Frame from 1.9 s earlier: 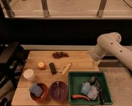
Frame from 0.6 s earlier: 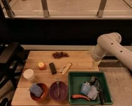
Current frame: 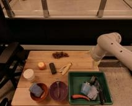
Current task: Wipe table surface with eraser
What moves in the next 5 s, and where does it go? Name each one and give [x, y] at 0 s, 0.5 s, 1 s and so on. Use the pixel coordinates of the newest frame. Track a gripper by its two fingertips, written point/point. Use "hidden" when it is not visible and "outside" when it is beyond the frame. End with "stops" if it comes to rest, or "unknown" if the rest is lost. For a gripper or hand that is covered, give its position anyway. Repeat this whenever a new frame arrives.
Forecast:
robot's right gripper: [94, 69]/[86, 55] [95, 68]/[87, 54] [93, 63]/[81, 52] [79, 62]/[66, 53] [80, 62]/[66, 53] [72, 57]/[58, 50] [62, 55]/[48, 52] [60, 57]/[47, 54] [61, 56]/[47, 54] [58, 55]/[45, 57] [59, 58]/[46, 60]

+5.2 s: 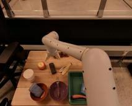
black rectangular eraser: [53, 68] [53, 68] [53, 68] [53, 68] [53, 68] [53, 68] [52, 69] [52, 69] [55, 69] [54, 66] [50, 64]
robot's right gripper: [60, 59]/[47, 61] [60, 61]/[47, 62] [60, 61]/[47, 62] [59, 62]/[47, 63] [59, 64]/[47, 65] [57, 65]/[48, 66] [53, 66]/[52, 66] [53, 67]/[52, 67] [56, 67]/[55, 67] [56, 62]/[55, 62] [50, 61]/[49, 61]

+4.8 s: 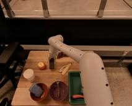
black rectangular eraser: [52, 64] [46, 66] [50, 69] [53, 71] [54, 67] [50, 65] [48, 69] [52, 70] [53, 67] [48, 65] [47, 69]
red-yellow apple: [42, 66] [41, 66] [40, 65] [39, 65] stops
robot's right gripper: [53, 61]/[52, 60] [47, 63]/[46, 63] [48, 67]/[47, 67] [54, 68]/[53, 68] [55, 63]/[54, 63] [50, 61]/[50, 61] [48, 65]/[47, 65] [54, 68]/[53, 68] [55, 63]/[54, 63] [48, 61]/[47, 61] [47, 66]/[46, 66]

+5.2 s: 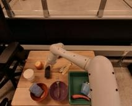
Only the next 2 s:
black rectangular eraser: [48, 72] [52, 69] [53, 62] [46, 64] [47, 71]
robot's right gripper: [48, 68]/[47, 68] [56, 67]/[55, 66] [54, 60]/[53, 60] [47, 61]/[46, 61] [48, 68]/[47, 68]

